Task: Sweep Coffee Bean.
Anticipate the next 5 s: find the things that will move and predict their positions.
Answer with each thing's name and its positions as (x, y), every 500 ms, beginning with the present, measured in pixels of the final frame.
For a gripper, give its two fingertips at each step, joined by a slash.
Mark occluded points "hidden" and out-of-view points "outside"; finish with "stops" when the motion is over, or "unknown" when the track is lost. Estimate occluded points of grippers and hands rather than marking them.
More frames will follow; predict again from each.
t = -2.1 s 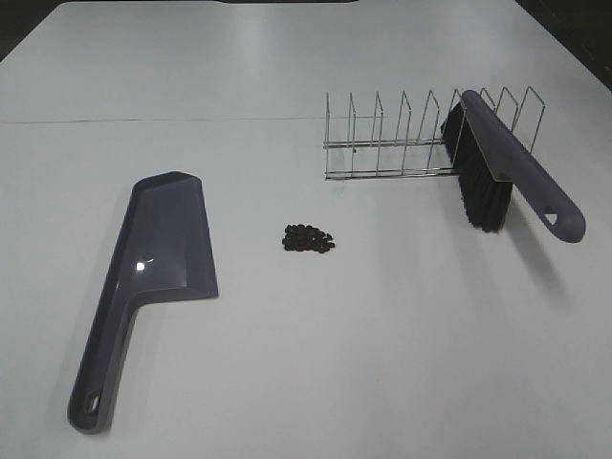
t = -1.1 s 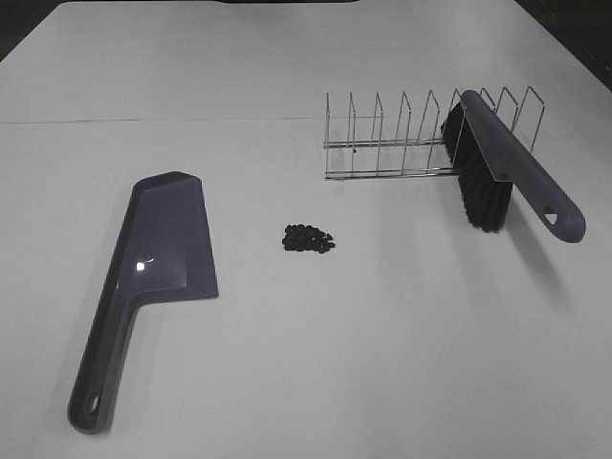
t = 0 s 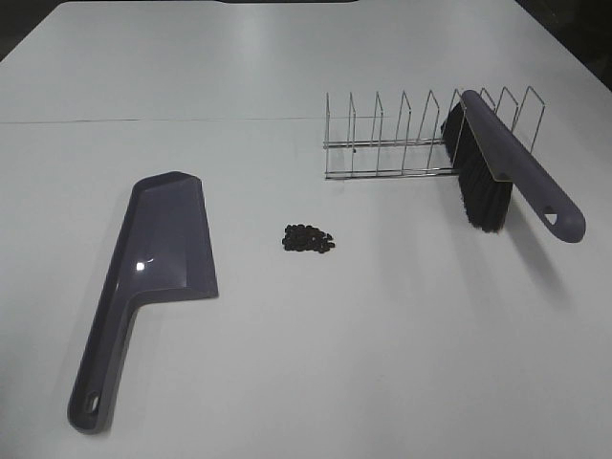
left gripper: outside outside (6, 294)/(23, 284) (49, 321)/(146, 312) (85, 326)/(159, 321) (90, 319)/(128, 323) (88, 315)/(126, 323) (86, 312)/(123, 323) stops
right gripper: outside outside outside outside outside outside outside outside (558, 78)/(610, 75) (525, 98)/(578, 93) (498, 122)/(545, 115)

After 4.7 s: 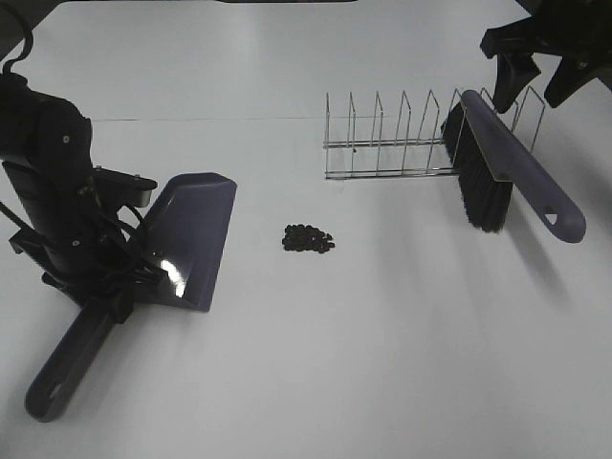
purple-grey dustpan: (143, 277) (143, 277) (142, 276) (135, 275) (158, 278) (169, 275) (190, 280) (198, 285) (205, 286) (195, 281) (183, 275)
purple hand brush with black bristles: (505, 167) (513, 162) (521, 157) (563, 134) (531, 215) (463, 238) (405, 235) (339, 249) (305, 221) (373, 172) (458, 131)
left gripper: (85, 311)/(121, 323) (84, 310)/(120, 323) (82, 310)/(119, 323) (73, 305)/(107, 320) (96, 306)/(128, 323) (106, 300)/(136, 319) (130, 306)/(159, 324) (136, 313)/(166, 330) (143, 319)/(175, 335) (137, 316)/(170, 329) (129, 311)/(163, 321)
right gripper: (499, 113)/(552, 107) (498, 130)/(538, 122) (496, 147)/(525, 138) (534, 119)/(556, 107) (503, 205)/(529, 192) (419, 223)/(446, 210) (356, 221)/(384, 210) (301, 229)/(329, 218) (274, 201)/(300, 190) (338, 154)/(365, 141) (416, 113)/(444, 99)

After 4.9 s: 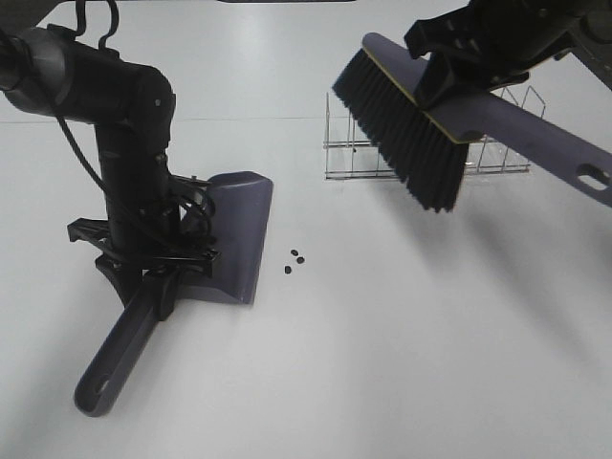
purple-grey dustpan: (182, 274) (193, 279) (204, 283) (213, 286) (213, 279) (199, 275) (201, 277) (205, 280) (194, 278) (186, 275) (198, 282)
purple hand brush with black bristles: (464, 124) (422, 171) (381, 217) (335, 236) (332, 140) (414, 203) (359, 230) (296, 224) (348, 151) (398, 184) (324, 213)
left gripper: (128, 311)/(162, 320) (138, 314)/(172, 324) (148, 318)/(182, 328) (156, 320)/(191, 331) (158, 315)/(193, 324) (145, 309)/(179, 320) (145, 312)/(179, 323) (148, 316)/(182, 327) (141, 314)/(176, 324) (132, 310)/(166, 320) (143, 316)/(177, 329)
right gripper: (422, 107)/(449, 93) (379, 154)/(407, 141) (337, 201)/(365, 188) (292, 221)/(320, 208) (295, 124)/(321, 111) (372, 191)/(399, 177) (322, 213)/(349, 202) (267, 201)/(293, 191) (323, 132)/(350, 121) (361, 168)/(389, 156) (294, 196)/(320, 184)

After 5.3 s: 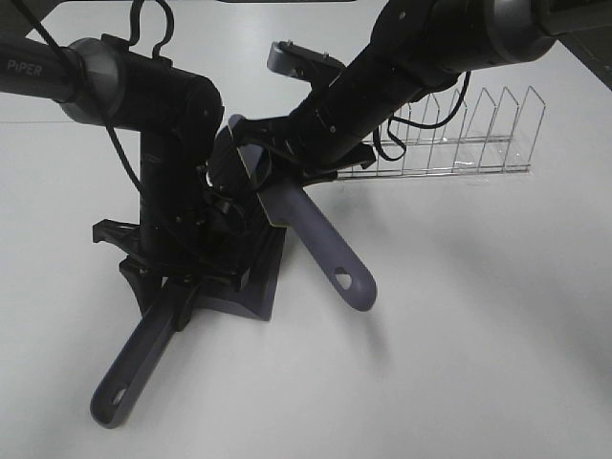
purple-grey dustpan: (200, 283) (180, 273) (165, 264) (160, 257) (164, 252) (164, 252) (164, 252) (164, 252) (164, 252) (163, 251) (161, 246)
purple hand brush with black bristles: (279, 211) (386, 149) (474, 139) (530, 197) (546, 210) (532, 211) (513, 185) (506, 172) (498, 160) (492, 158) (490, 160)
left gripper: (144, 318)/(179, 331) (126, 312)/(162, 320) (113, 305)/(149, 310) (109, 297)/(146, 302) (114, 291)/(150, 296) (114, 291)/(150, 296) (114, 291)/(150, 296) (114, 291)/(151, 296) (115, 291)/(151, 296) (115, 291)/(152, 295) (115, 287)/(152, 289)
right gripper: (255, 190)/(281, 180) (349, 131)/(377, 118) (435, 125)/(464, 112) (501, 188)/(531, 176) (521, 200)/(552, 190) (506, 198)/(535, 189) (486, 170)/(516, 165) (481, 157)/(510, 153) (475, 144)/(504, 140) (462, 137)/(511, 134) (470, 85)/(540, 79)

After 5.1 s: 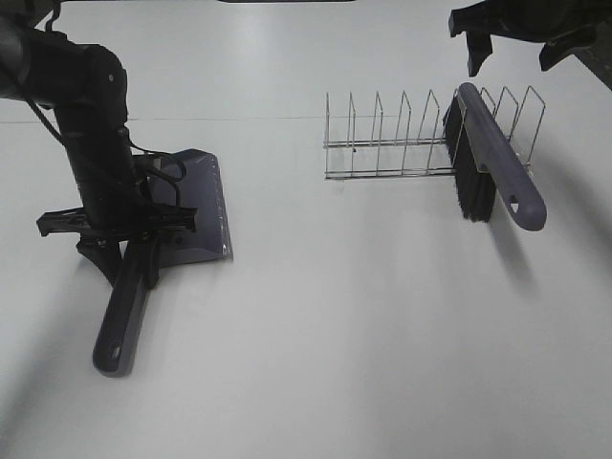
left gripper: (115, 287)/(152, 288) (111, 282)/(148, 282) (88, 281)/(157, 282) (34, 224)/(114, 225) (0, 143)/(41, 144) (0, 86)/(3, 85) outside outside outside outside outside
right gripper: (472, 77)/(544, 70) (493, 34)/(571, 24) outside (583, 111)/(610, 105) (610, 145)/(610, 141) outside outside outside outside outside outside

